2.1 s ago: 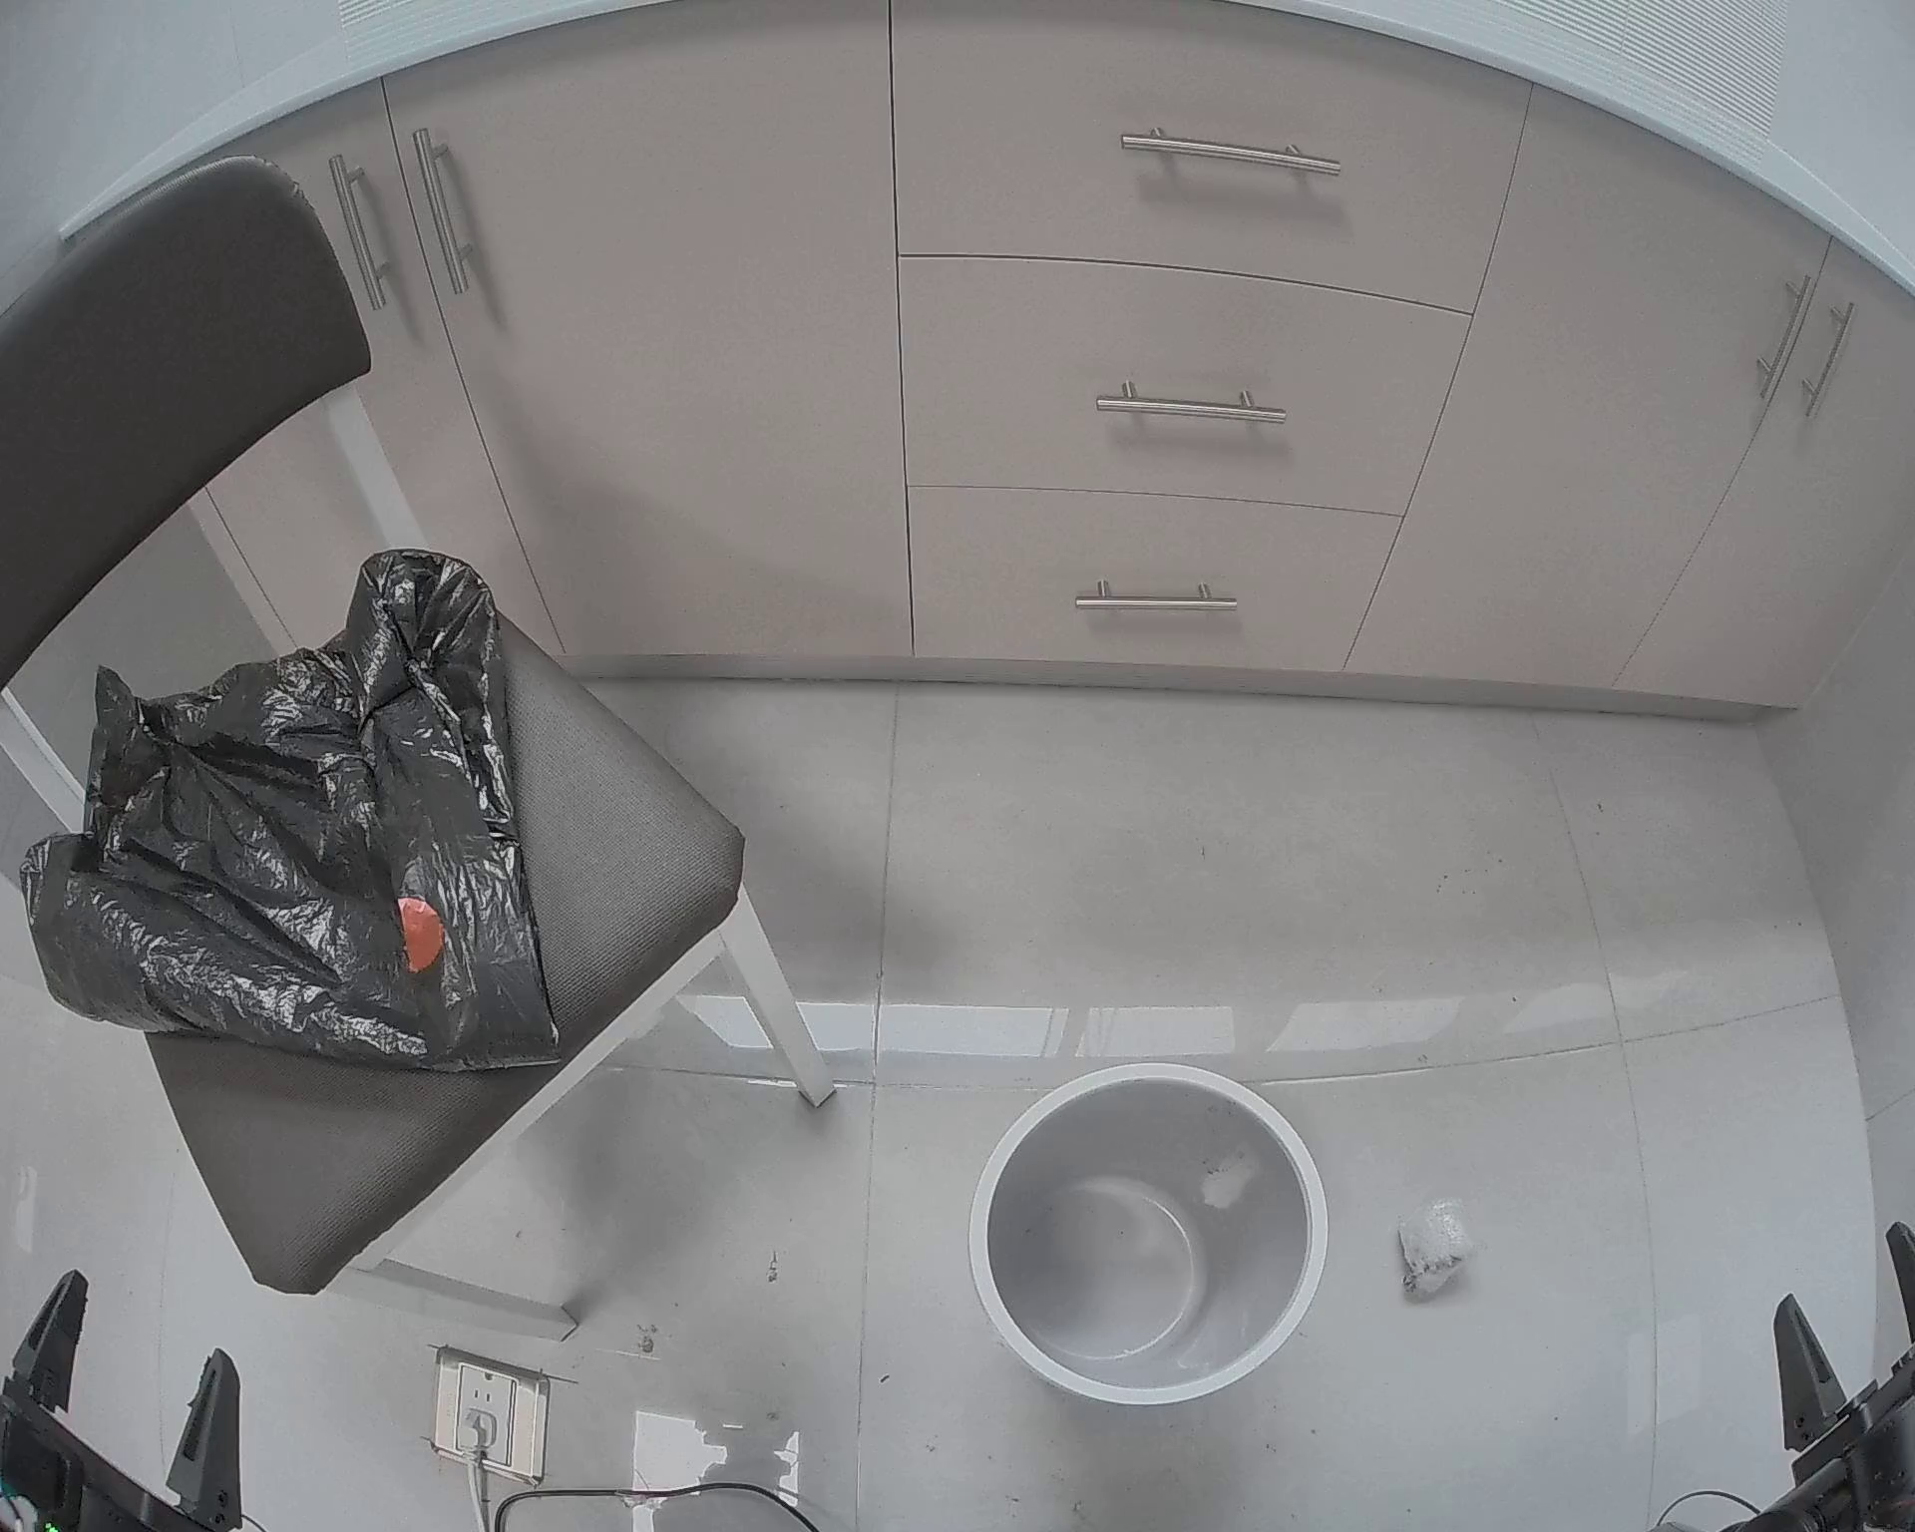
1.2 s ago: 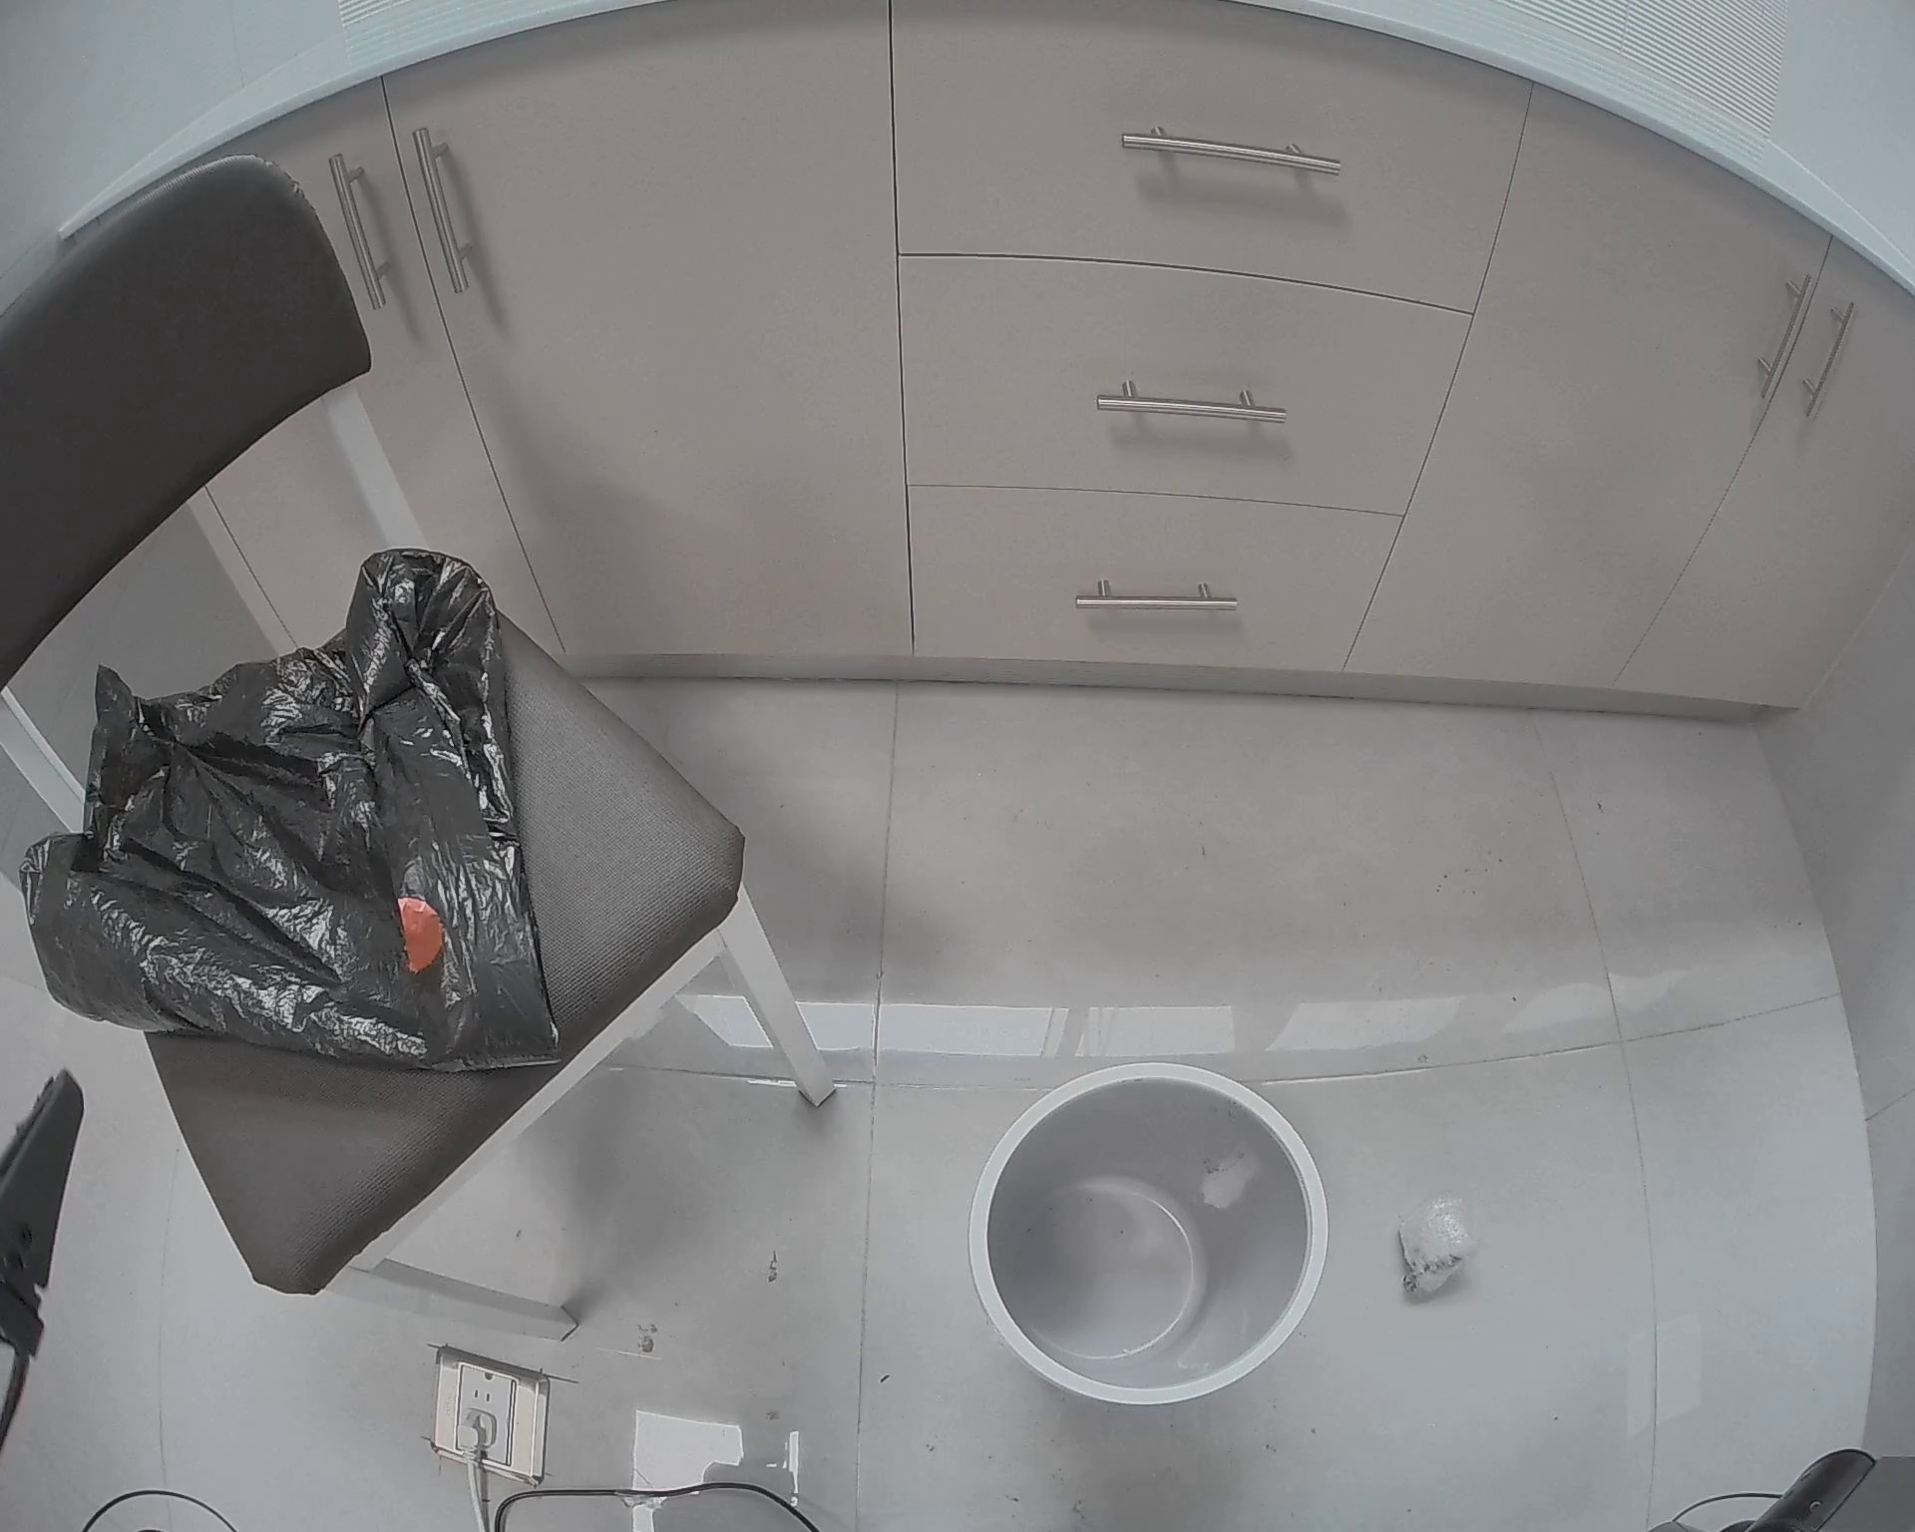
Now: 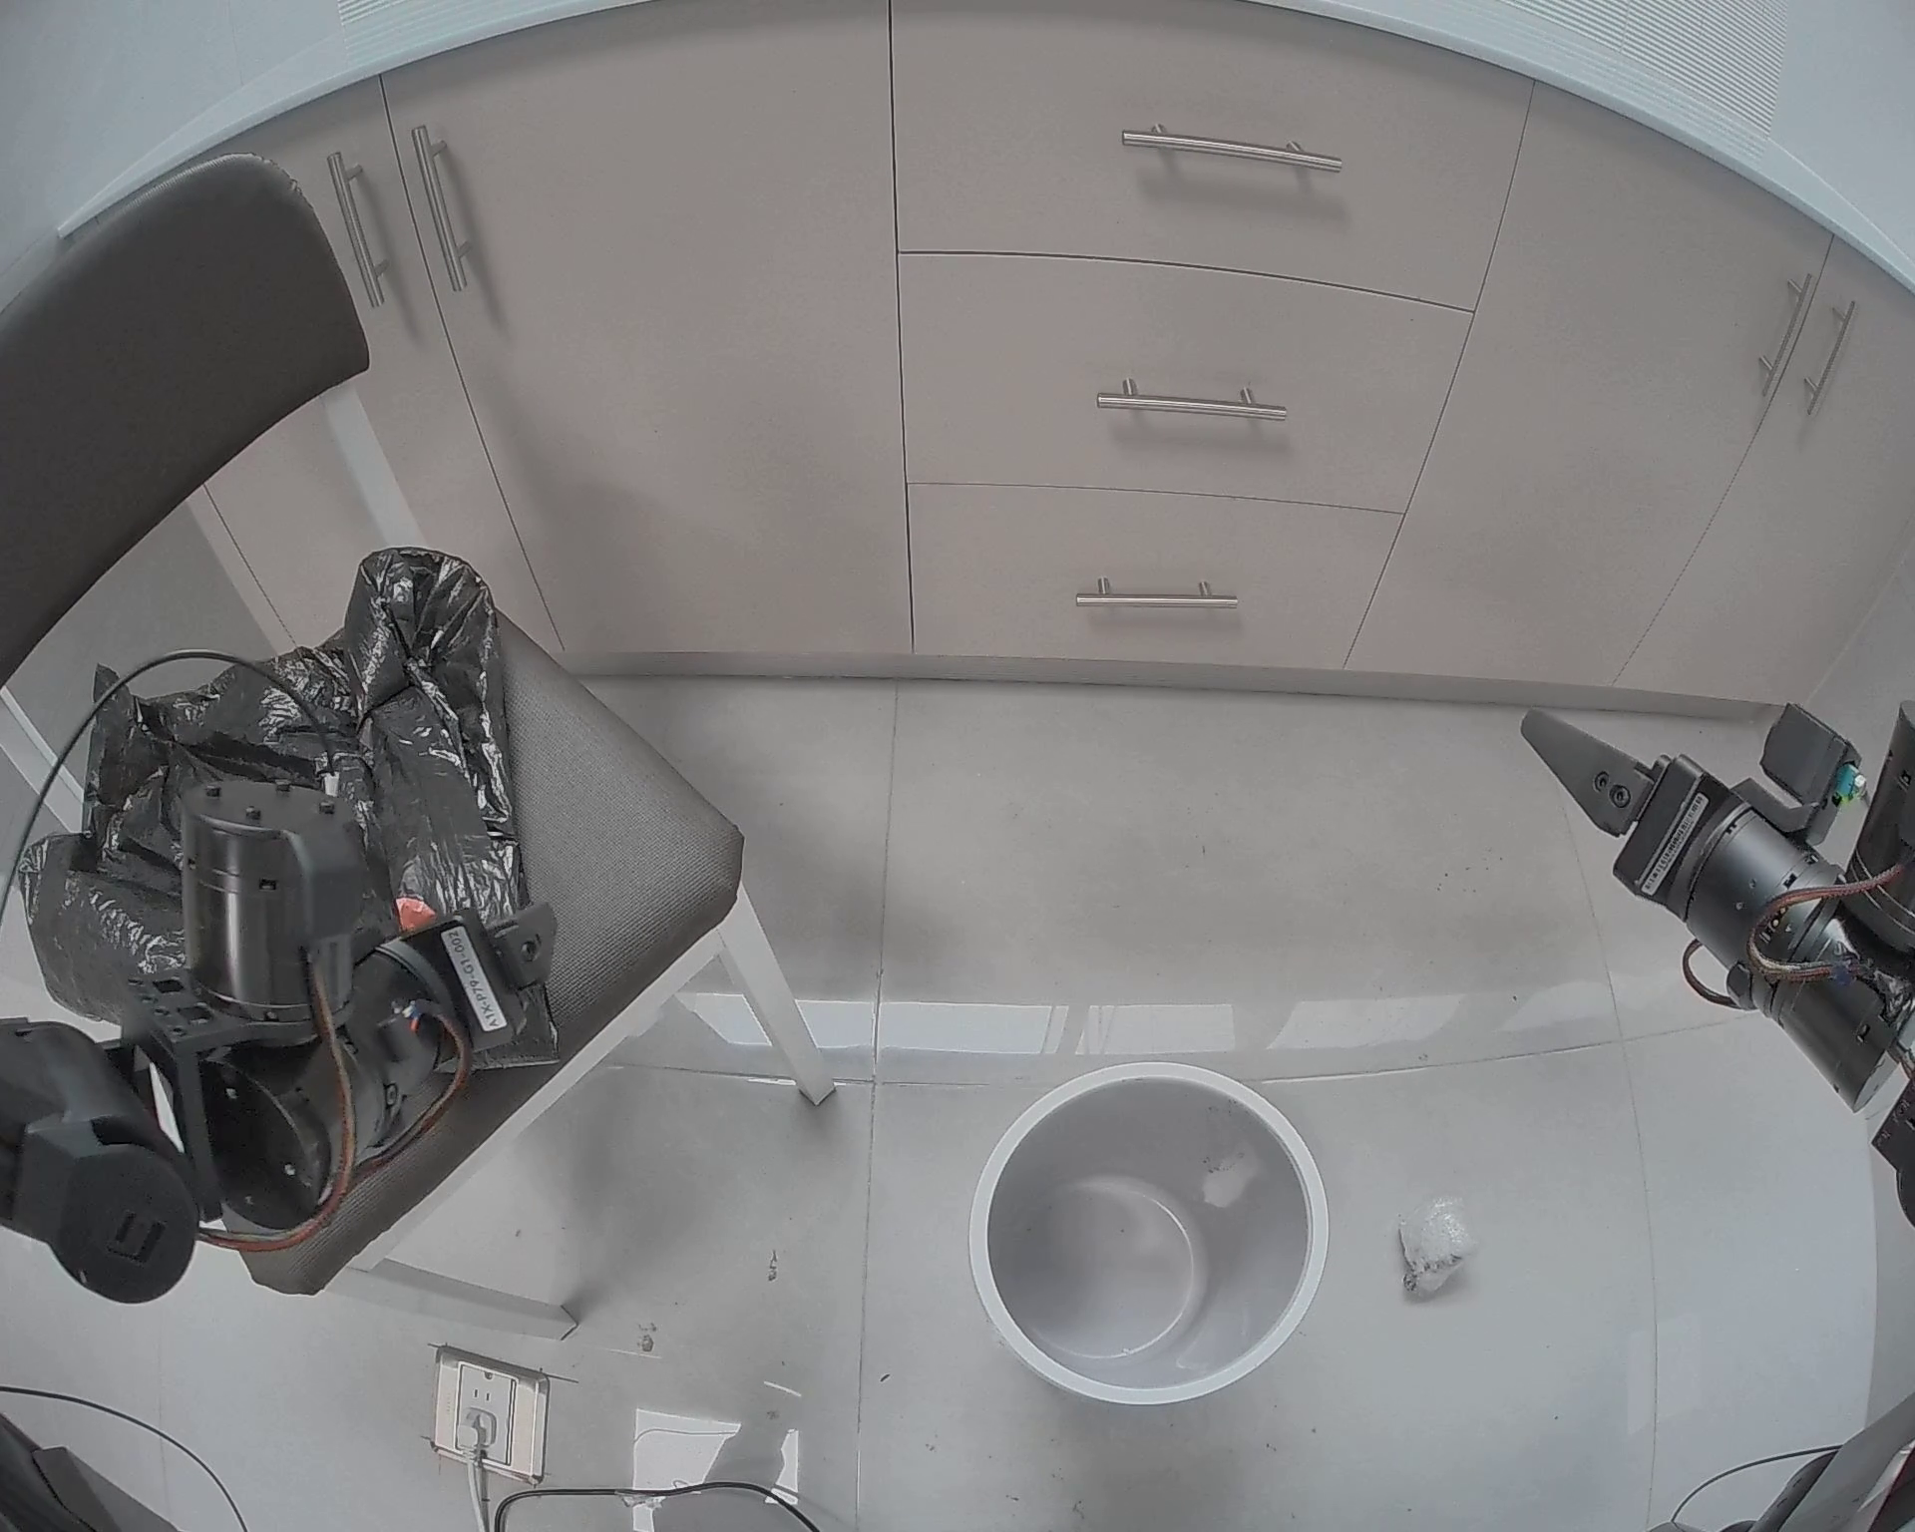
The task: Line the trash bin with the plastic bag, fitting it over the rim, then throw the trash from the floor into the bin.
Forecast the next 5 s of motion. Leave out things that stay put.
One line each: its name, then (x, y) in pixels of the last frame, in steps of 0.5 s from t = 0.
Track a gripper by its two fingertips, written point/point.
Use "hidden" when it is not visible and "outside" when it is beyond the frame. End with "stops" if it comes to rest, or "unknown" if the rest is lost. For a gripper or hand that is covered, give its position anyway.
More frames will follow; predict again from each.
black plastic bag: (311, 844) (311, 844) (311, 843) (307, 840) (302, 835) (293, 826) (386, 827) (479, 829) (802, 850) (943, 859) (898, 880)
robot's left gripper: (385, 976)/(543, 919) (397, 1008)/(557, 962) (359, 980)/(525, 943) (352, 991)/(518, 963) (369, 993)/(495, 973) (414, 976)/(422, 974) (427, 970)/(436, 969) (581, 872)/(589, 875) (862, 631)/(872, 636) (1052, 505)/(1062, 506) (1056, 542)/(1067, 545)
robot's right gripper: (1539, 722)/(1642, 781) (1537, 726)/(1641, 784) (1536, 726)/(1640, 784) (1536, 726)/(1640, 784) (1539, 722)/(1642, 781) (1542, 723)/(1645, 782) (1530, 773)/(1641, 810) (1528, 802)/(1644, 816) (1475, 896)/(1600, 871) (1439, 923)/(1565, 891) (1402, 1012)/(1501, 947)

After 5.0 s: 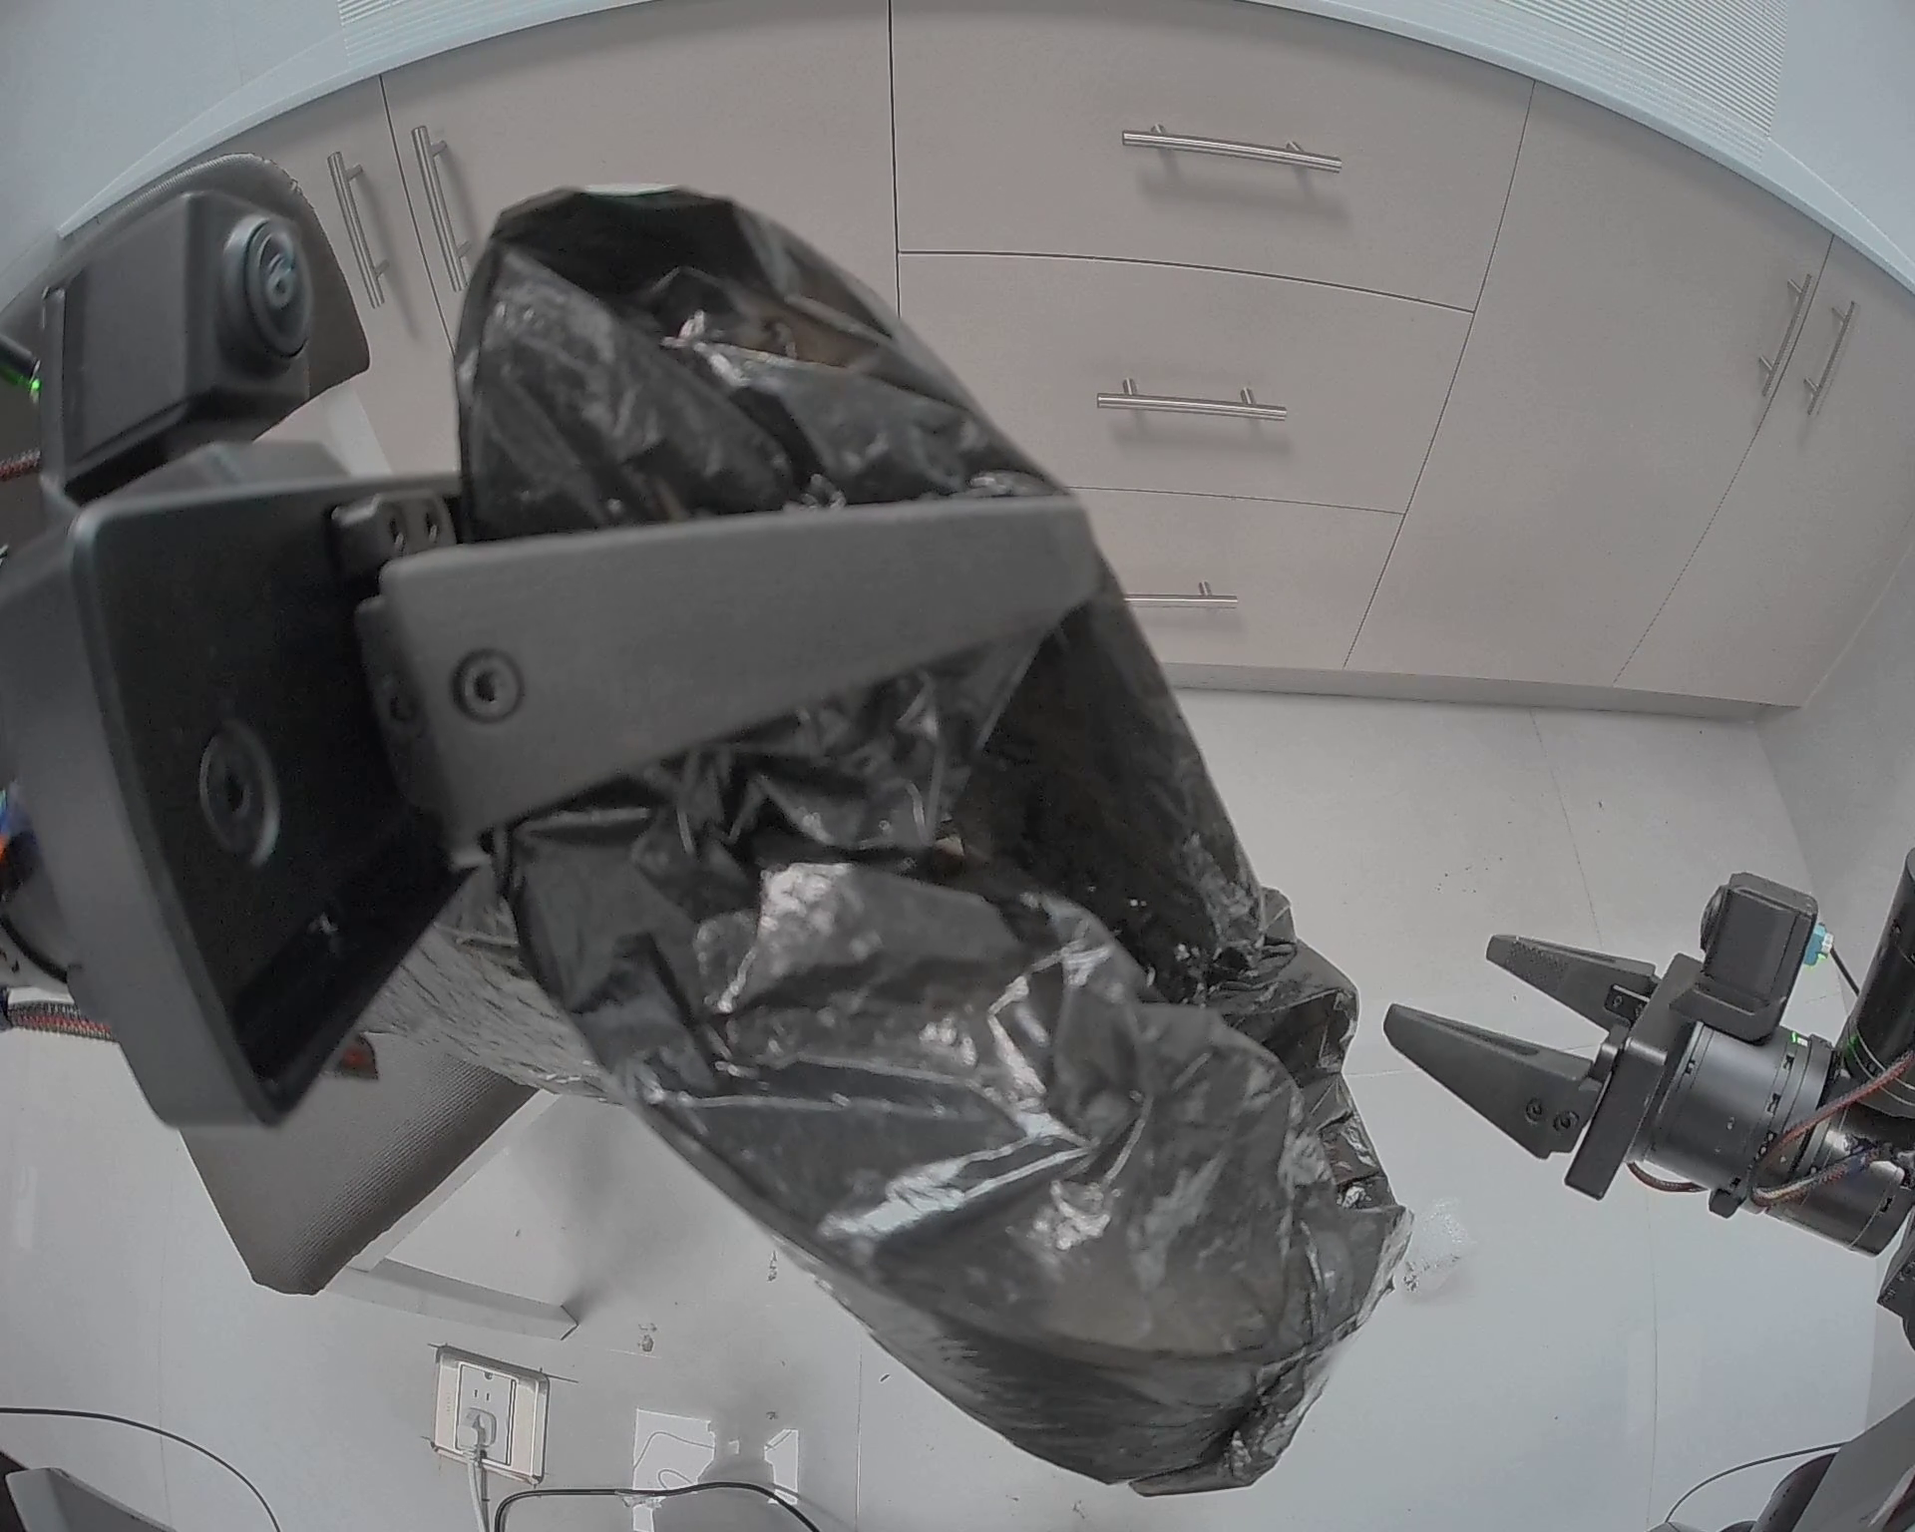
black plastic bag: (898, 880) (874, 862) (778, 829) (738, 842) (749, 851) (800, 870) (804, 881) (802, 884) (835, 910) (1017, 1058) (1233, 1130)
robot's left gripper: (1056, 542)/(1067, 545) (1021, 493)/(1030, 493) (932, 404)/(935, 398) (921, 485)/(924, 484) (914, 455)/(916, 452) (928, 487)/(932, 486) (943, 523)/(948, 523) (957, 544)/(962, 545) (953, 636)/(958, 641) (994, 803)/(999, 809) (1247, 917)/(1255, 921)
robot's right gripper: (1402, 1012)/(1501, 947) (1378, 1062)/(1456, 985) (1253, 1119)/(1343, 1034) (1082, 1133)/(1193, 1041) (1109, 1126)/(1187, 1068) (1265, 1218)/(1255, 1174) (1182, 1263)/(1161, 1206) (1115, 1258)/(1109, 1204) (1132, 1182)/(1132, 1179) (1315, 1054)/(1314, 1053) (1451, 1135)/(1447, 1132)

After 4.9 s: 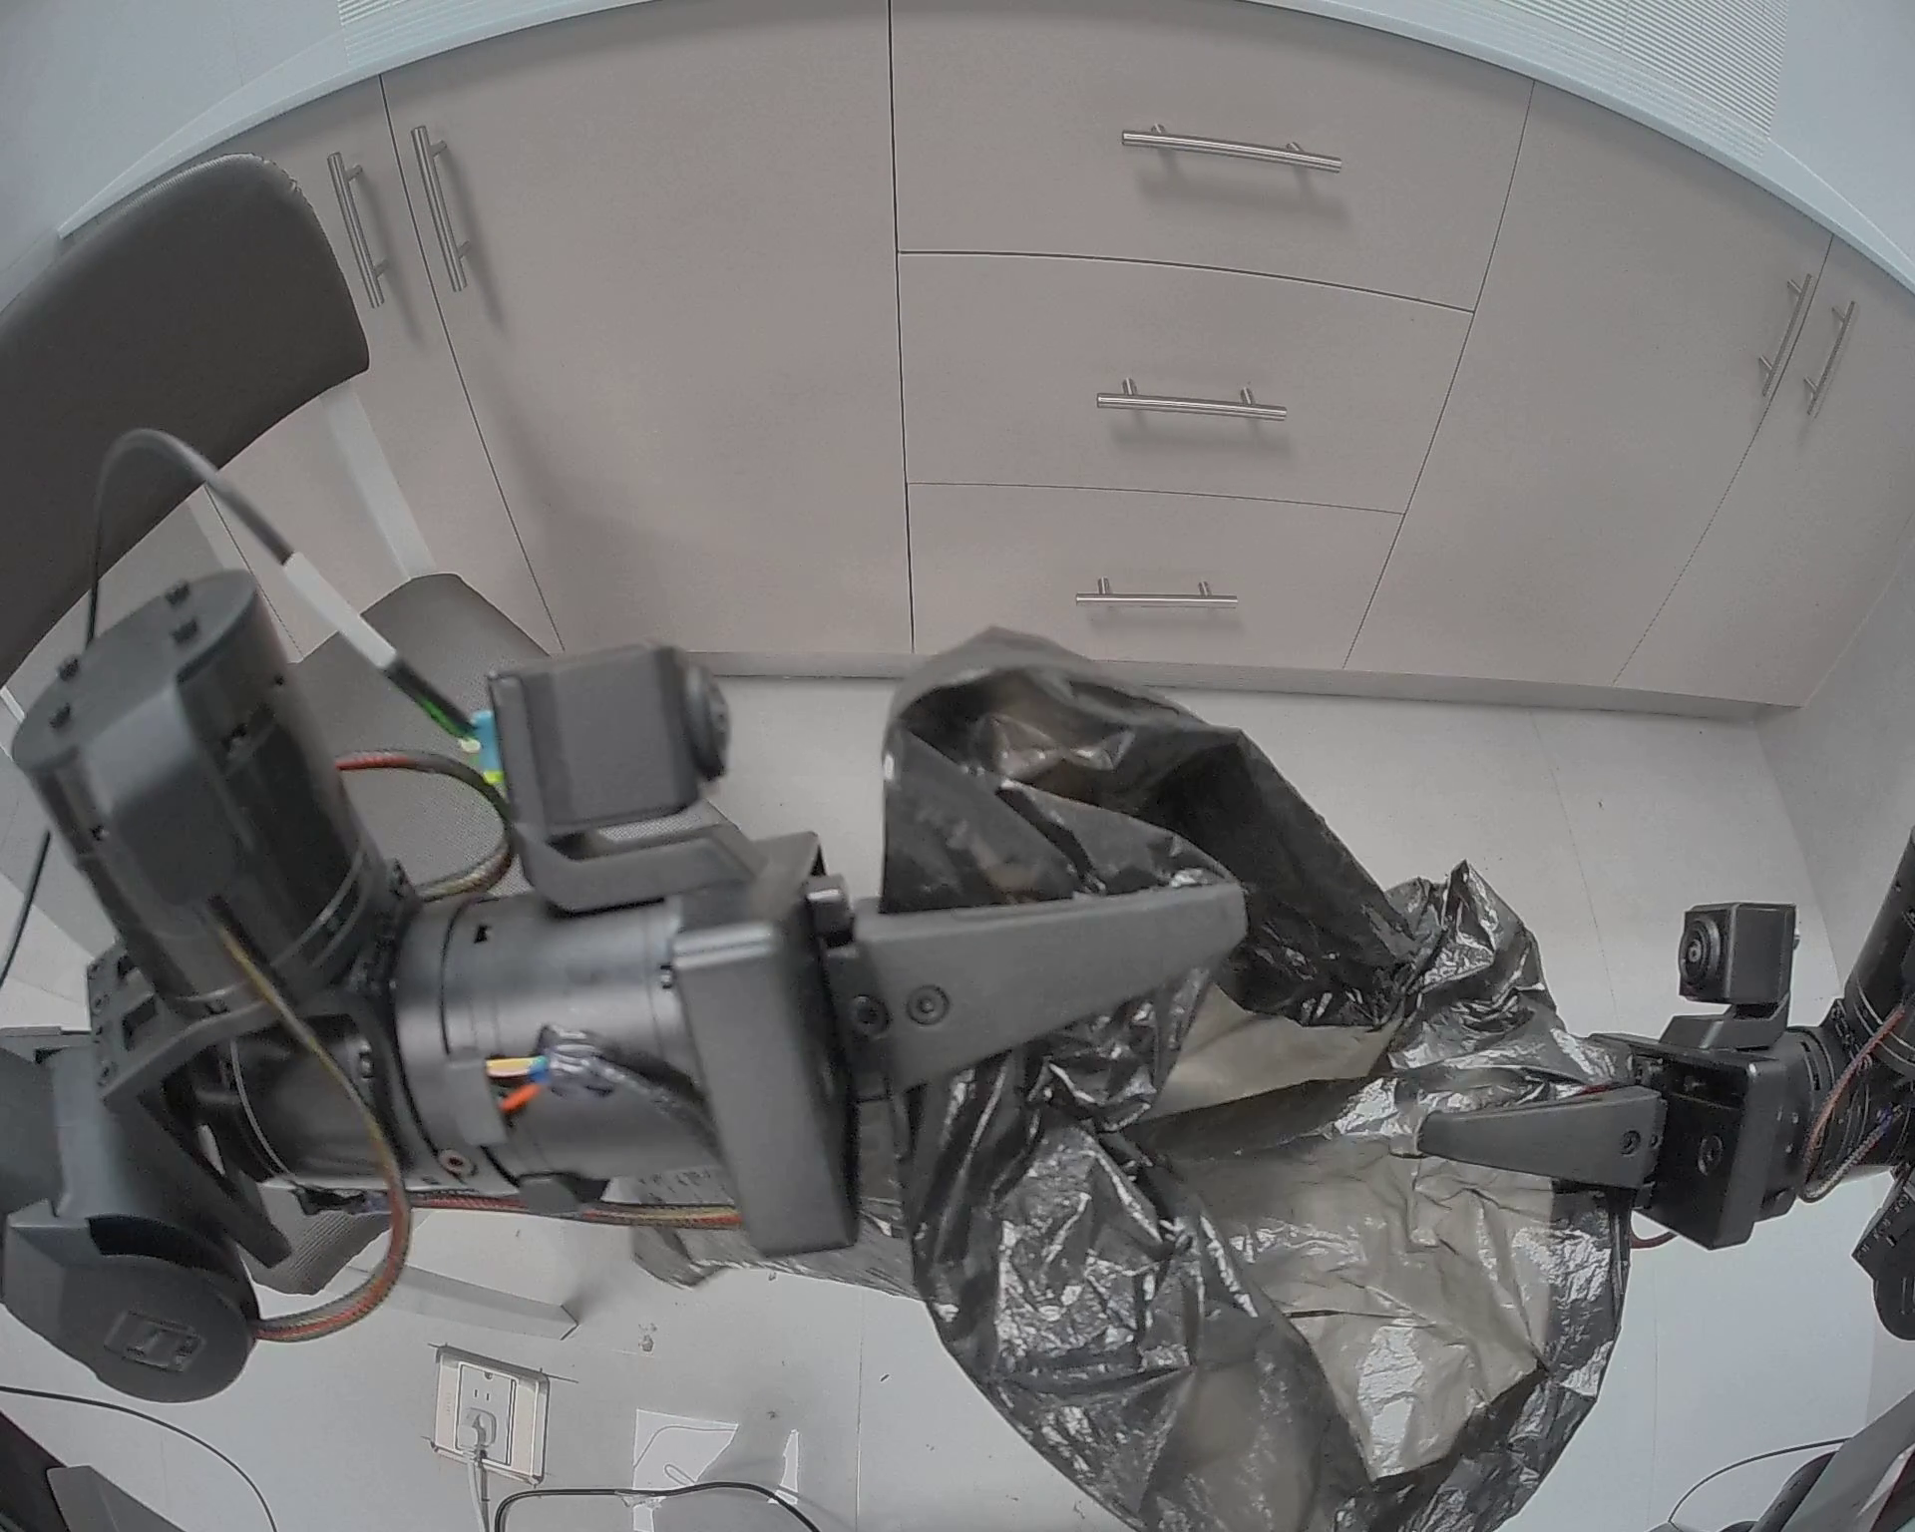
black plastic bag: (1209, 1125) (1307, 1148) (1314, 1171) (1302, 1178) (1290, 1185) (1268, 1204) (1203, 1269) (1158, 1263) (1155, 1266) (1173, 1272) (1181, 1256)
robot's left gripper: (1223, 915)/(1231, 919) (1305, 951)/(1313, 956) (1221, 1031)/(1227, 1034) (1205, 1056)/(1211, 1058) (1213, 1046)/(1219, 1048) (1177, 1114)/(1183, 1116) (1124, 1172)/(1130, 1174) (1073, 1154)/(1079, 1156) (1074, 1170)/(1080, 1171) (1092, 1172)/(1098, 1172) (1113, 1164)/(1119, 1165)
robot's right gripper: (1431, 1138)/(1427, 1135) (1488, 1113)/(1483, 1109) (1460, 1119)/(1457, 1116) (1418, 1129)/(1416, 1125) (1423, 1108)/(1422, 1105) (1370, 1173)/(1368, 1170) (1274, 1302)/(1273, 1298) (1243, 1347)/(1242, 1344) (1231, 1328)/(1231, 1325) (1245, 1297)/(1245, 1294) (1261, 1269)/(1261, 1268)

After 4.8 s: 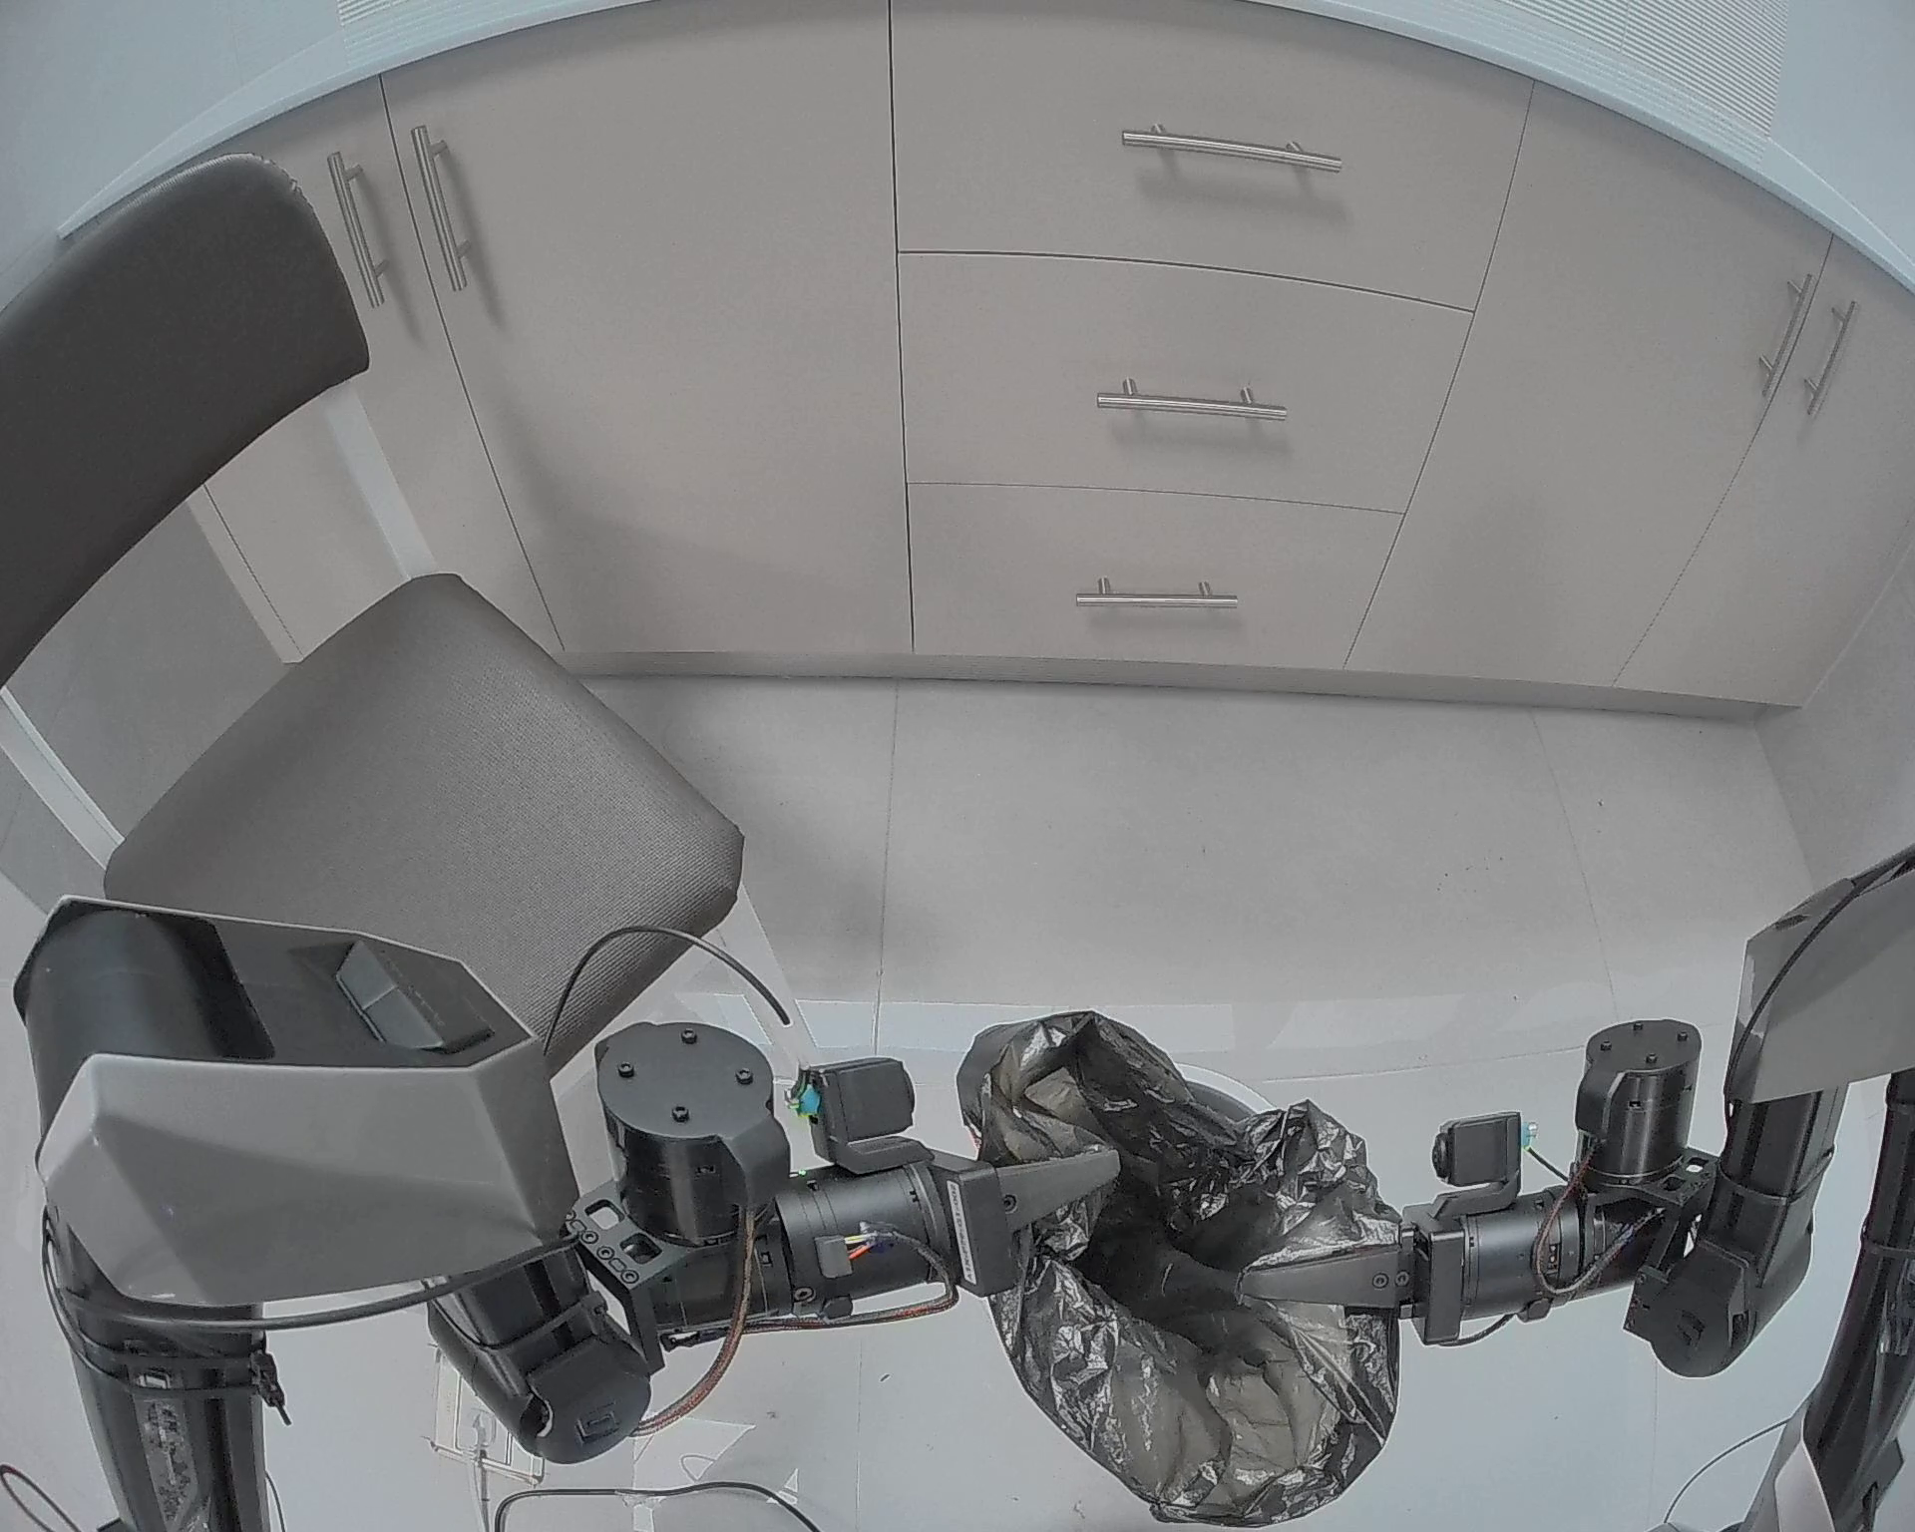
robot's left gripper: (1107, 1165)/(1112, 1166) (1083, 1152)/(1088, 1153) (1051, 1177)/(1056, 1179) (1039, 1209)/(1044, 1211) (1039, 1234)/(1044, 1236) (1036, 1255)/(1041, 1257) (1039, 1267)/(1045, 1270) (1036, 1267)/(1042, 1270) (1065, 1277)/(1071, 1280) stops
robot's right gripper: (1251, 1289)/(1252, 1288) (1273, 1240)/(1274, 1239) (1280, 1217)/(1282, 1215) (1271, 1231)/(1274, 1229) (1256, 1255)/(1259, 1253) (1265, 1236)/(1269, 1234) (1282, 1231)/(1286, 1229) (1308, 1234)/(1313, 1232) (1344, 1241)/(1349, 1238) (1340, 1246)/(1351, 1240) (1289, 1268)/(1396, 1211)

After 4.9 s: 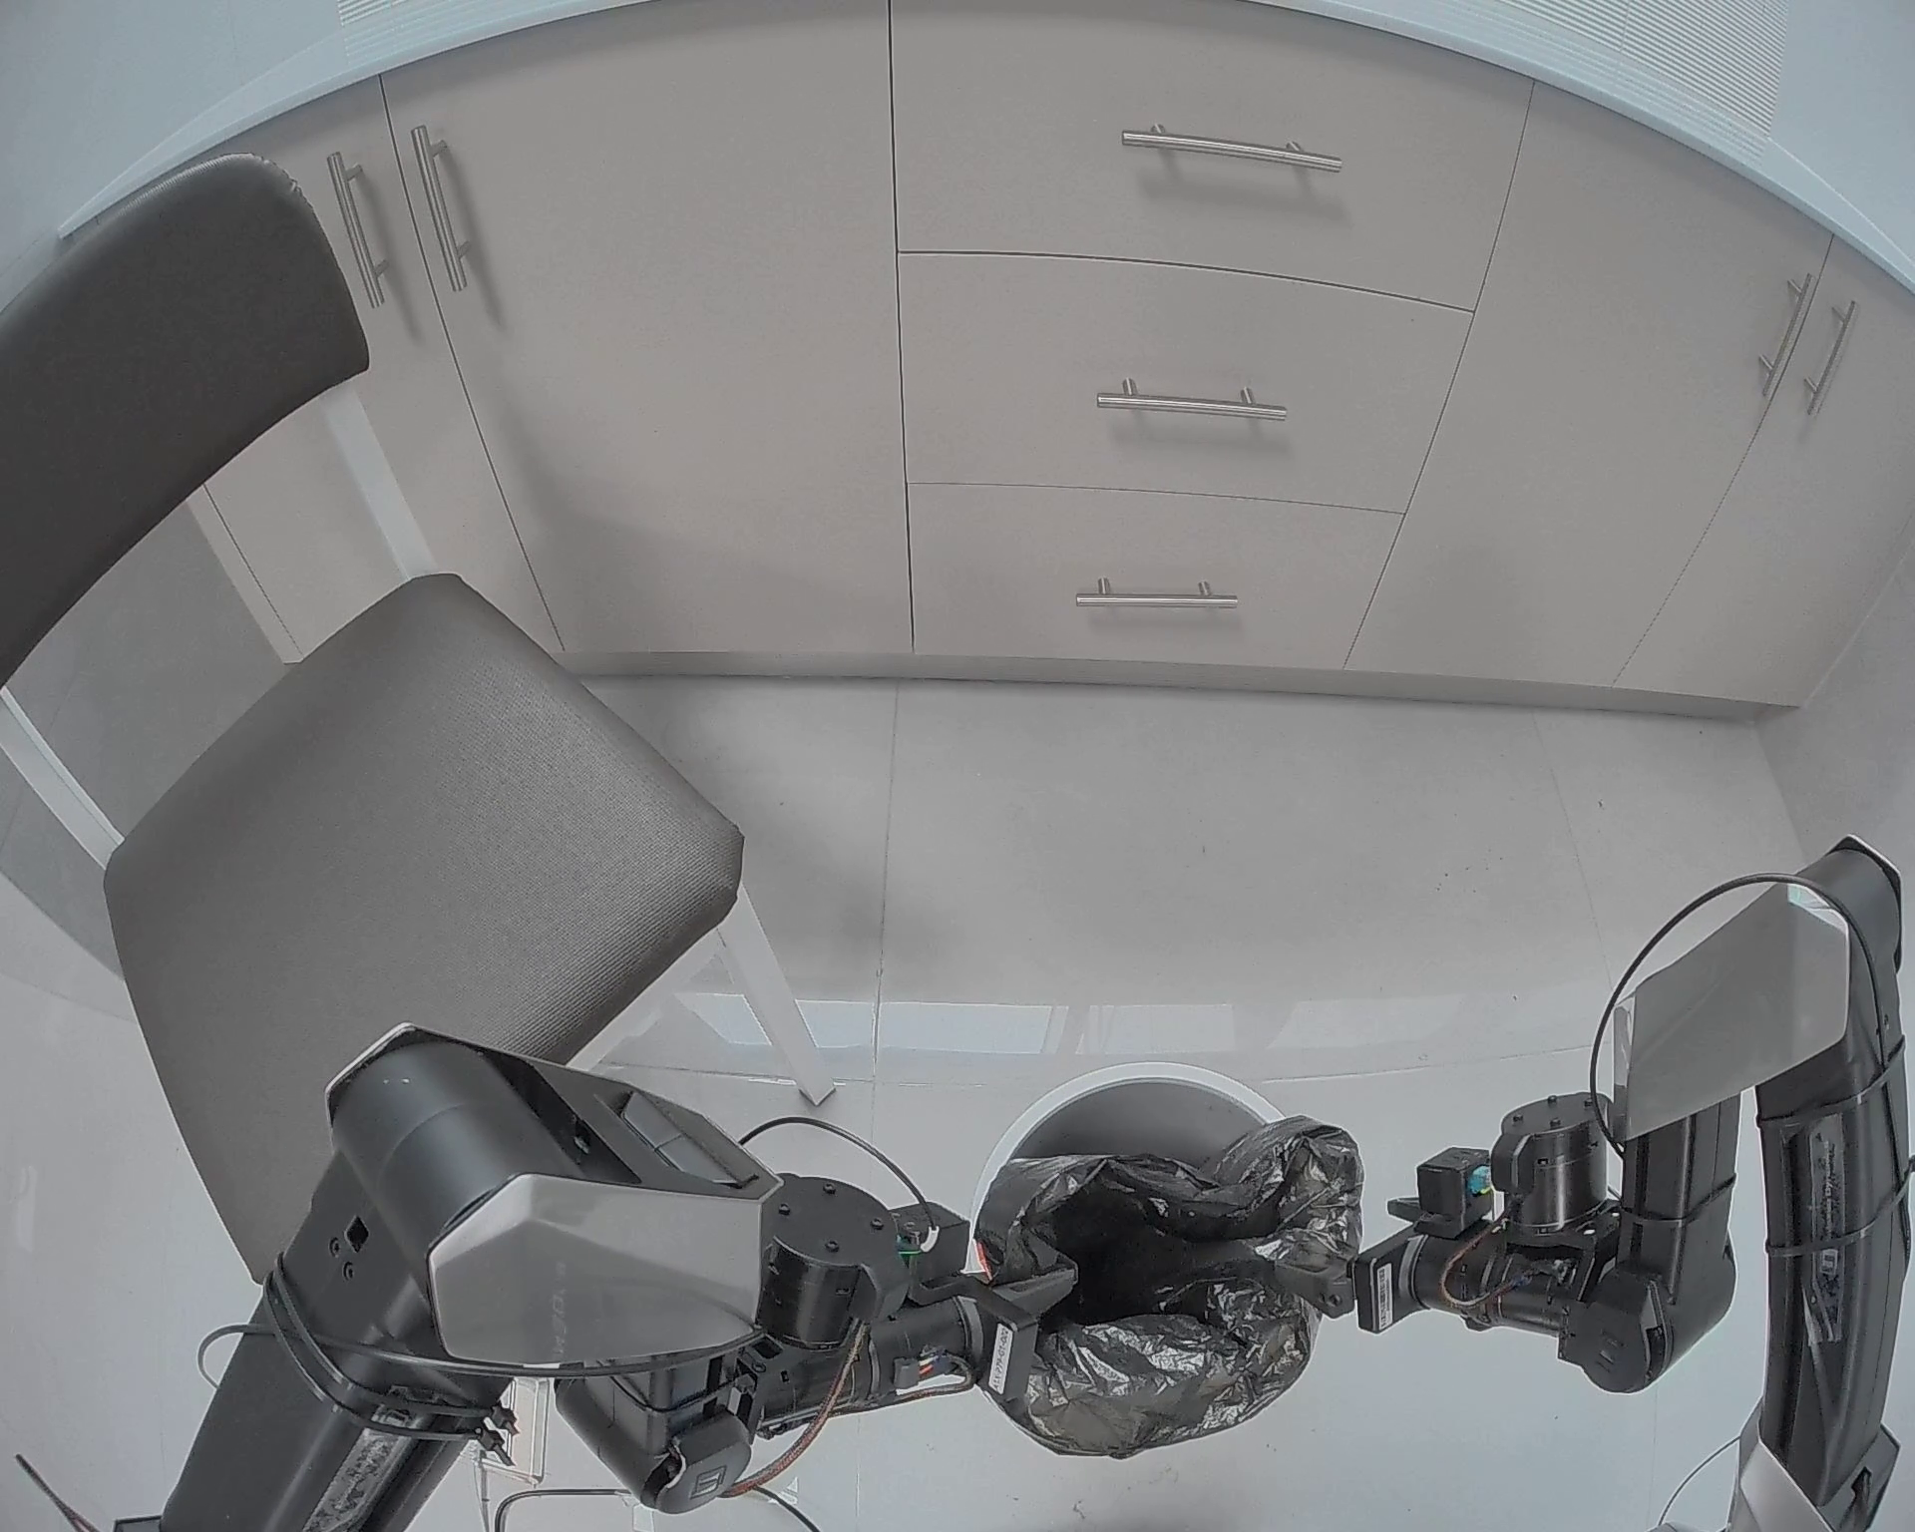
black plastic bag: (1170, 1284) (1152, 1278) (1135, 1273) (1141, 1252) (1143, 1226) stops
robot's left gripper: (1064, 1277)/(1070, 1280) (1051, 1249)/(1057, 1252) (1036, 1225)/(1042, 1228) (1034, 1222)/(1040, 1225) (1036, 1220)/(1042, 1223) (1024, 1225)/(1030, 1228) (1009, 1216)/(1039, 1229) (935, 1156)/(1064, 1205) (840, 1105)/(972, 1132) (839, 1105)/(970, 1131) (866, 1113)/(999, 1136)
robot's right gripper: (1289, 1270)/(1397, 1213) (1253, 1251)/(1370, 1185) (1149, 1206)/(1275, 1135) (1154, 1094)/(1285, 1045) (1157, 1036)/(1288, 996) (1161, 1042)/(1293, 1005) (1164, 1038)/(1297, 1002) (1166, 1028)/(1299, 994) (1162, 1033)/(1295, 998) (1172, 1035)/(1302, 1004) (1194, 1025)/(1320, 1004)

